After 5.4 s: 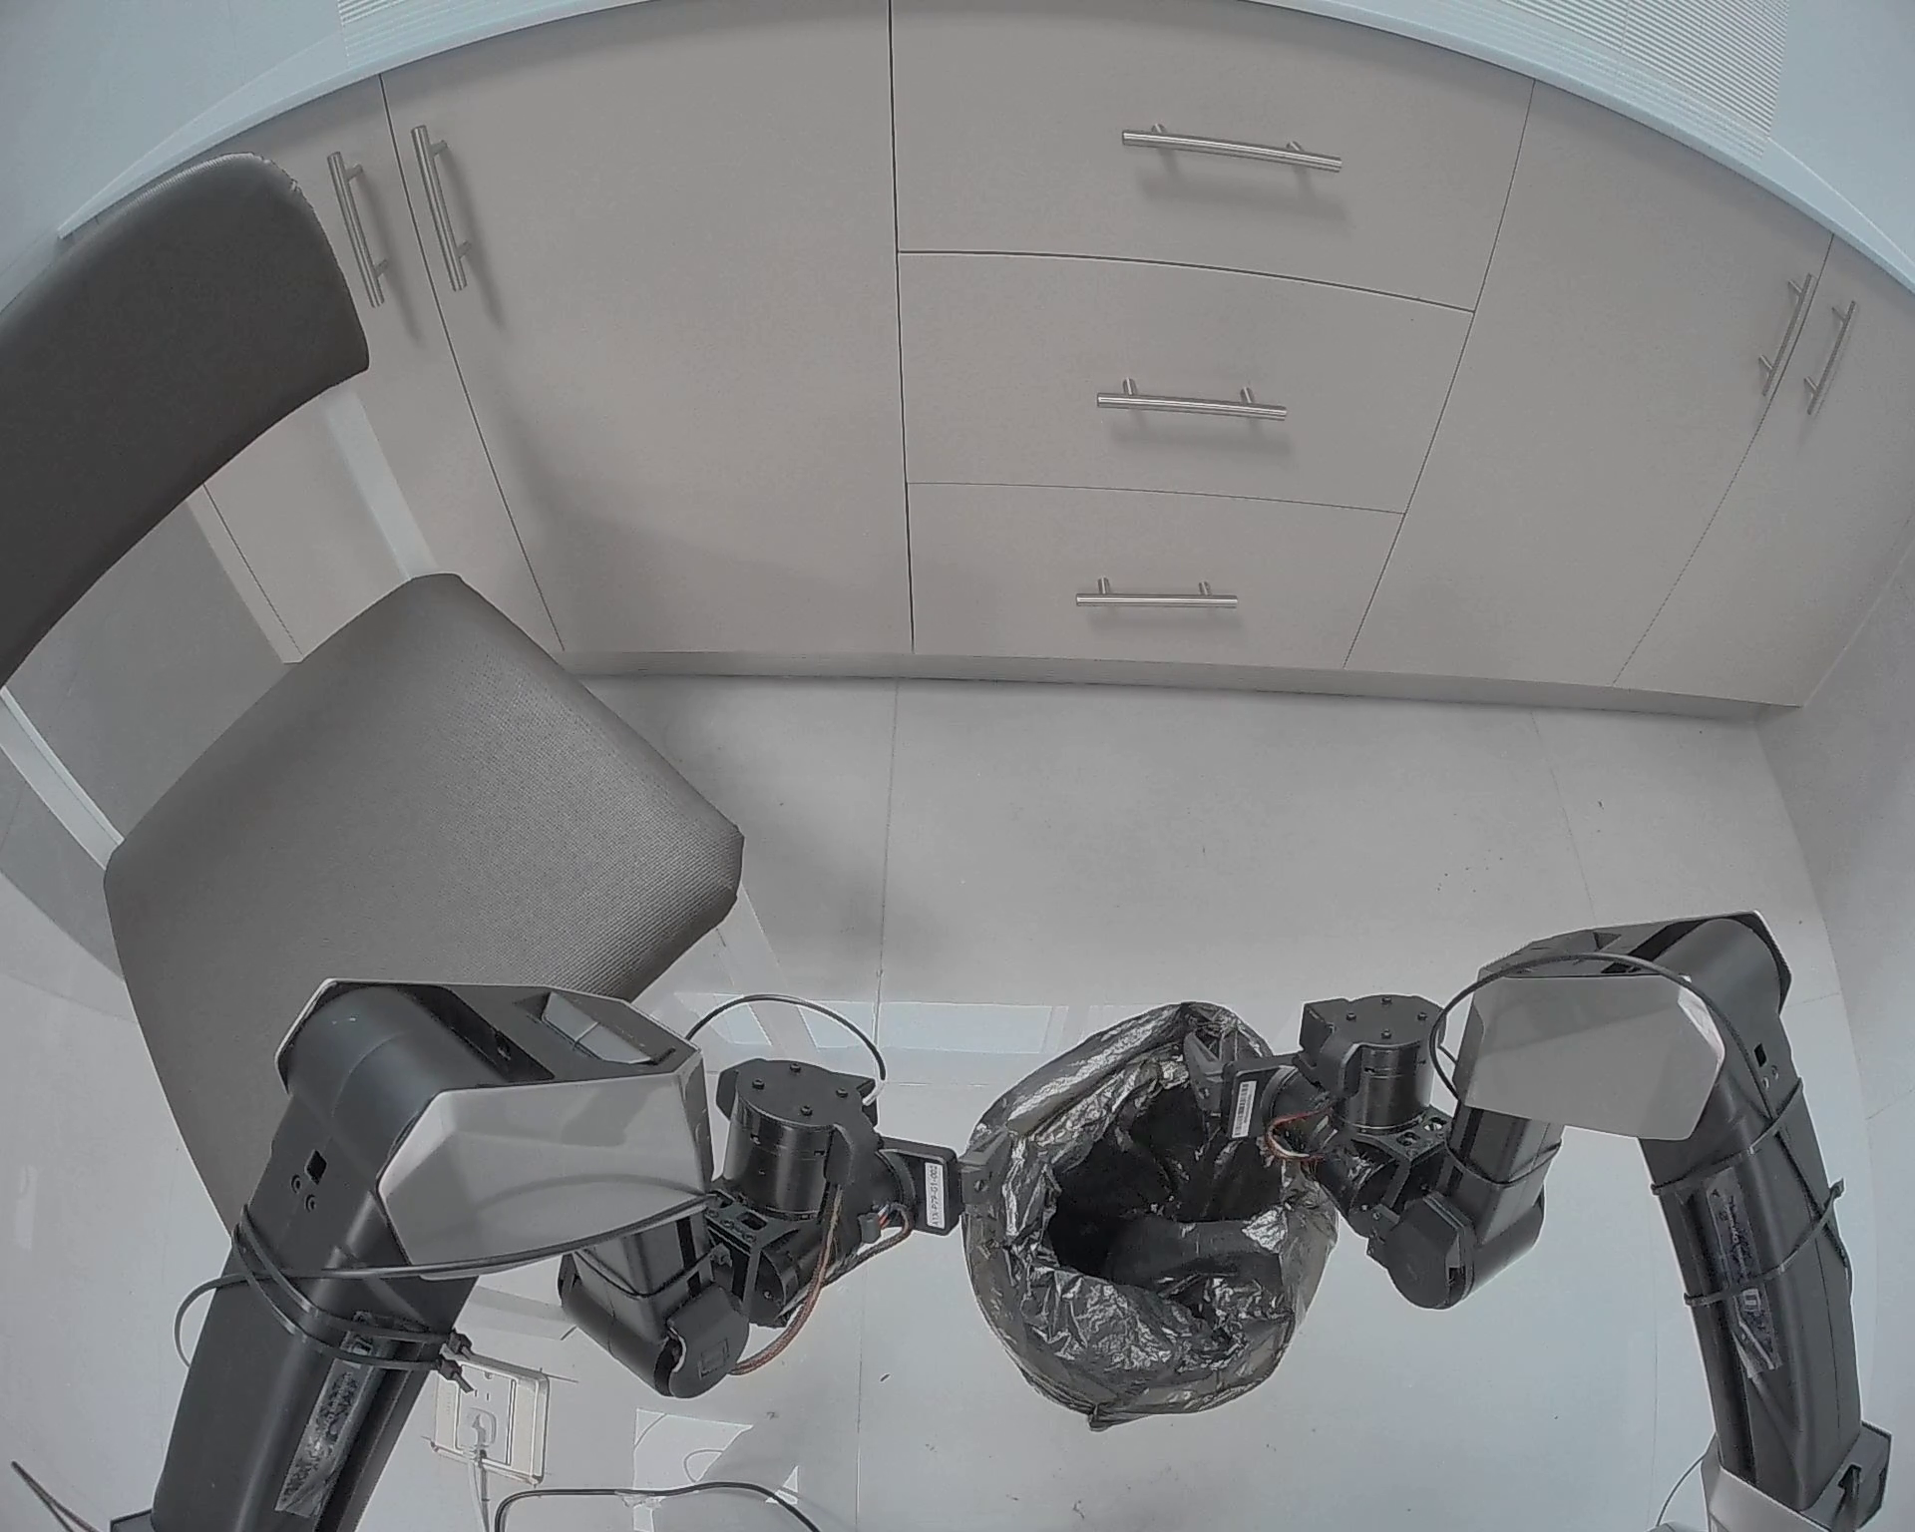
robot's right gripper: (1199, 1044)/(1320, 1028) (1196, 1050)/(1320, 1031) (1213, 1080)/(1335, 1034) (1250, 1075)/(1367, 1036) (1273, 1086)/(1386, 1049) (1283, 1061)/(1397, 1027) (1194, 1107)/(1317, 1055) (1174, 1099)/(1299, 1056) (1192, 1060)/(1318, 1033) (1181, 1041)/(1305, 1021) (1190, 1026)/(1310, 1009)

